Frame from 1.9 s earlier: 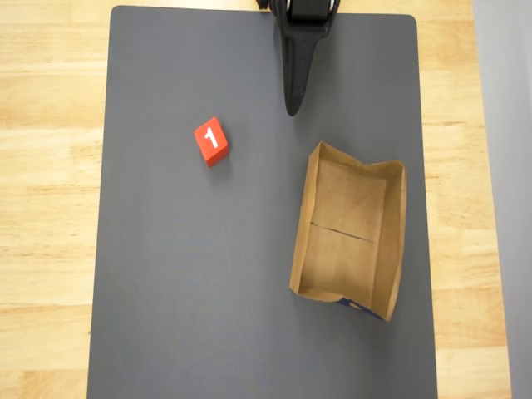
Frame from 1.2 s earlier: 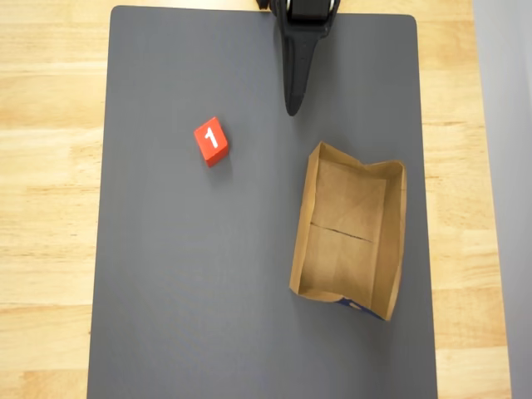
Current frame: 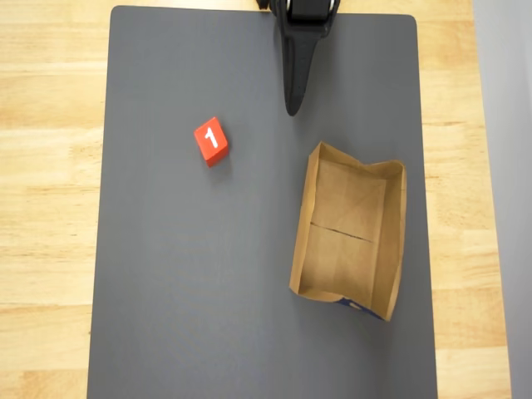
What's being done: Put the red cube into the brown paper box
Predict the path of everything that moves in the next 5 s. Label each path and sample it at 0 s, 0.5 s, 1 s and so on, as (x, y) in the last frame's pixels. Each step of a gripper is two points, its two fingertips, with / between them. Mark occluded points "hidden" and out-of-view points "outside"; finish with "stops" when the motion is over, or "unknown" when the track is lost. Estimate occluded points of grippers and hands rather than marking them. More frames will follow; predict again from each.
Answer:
black robot gripper: (292, 114)/(293, 109) (292, 114)/(293, 109) (292, 114)/(293, 109) (292, 114)/(293, 109) (290, 114)/(291, 109) (288, 114)/(289, 109) (281, 132)/(284, 104) (234, 111)/(271, 73) (196, 131)/(246, 85) (182, 147)/(226, 101) (185, 160)/(220, 117)

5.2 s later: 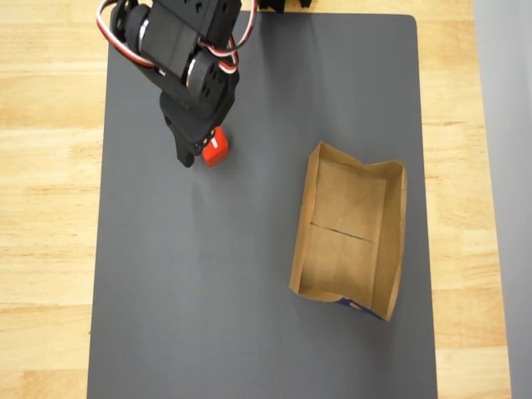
red cube: (211, 142) (214, 141) (218, 145) (221, 198) (342, 209) (359, 227) (349, 269) (364, 299) stops
brown paper box: (350, 230) (350, 230) (350, 230) (350, 230) (350, 230) (350, 230) (350, 230) (349, 241) stops
black robot gripper: (188, 165)/(219, 124) (199, 155)/(221, 129) (207, 154)/(223, 133) (206, 219)/(219, 187) (341, 234)/(322, 202) (361, 249)/(341, 212) (366, 269)/(335, 214) (337, 210)/(318, 175) (282, 95)/(286, 67) (275, 126)/(279, 100) (278, 116)/(279, 110)

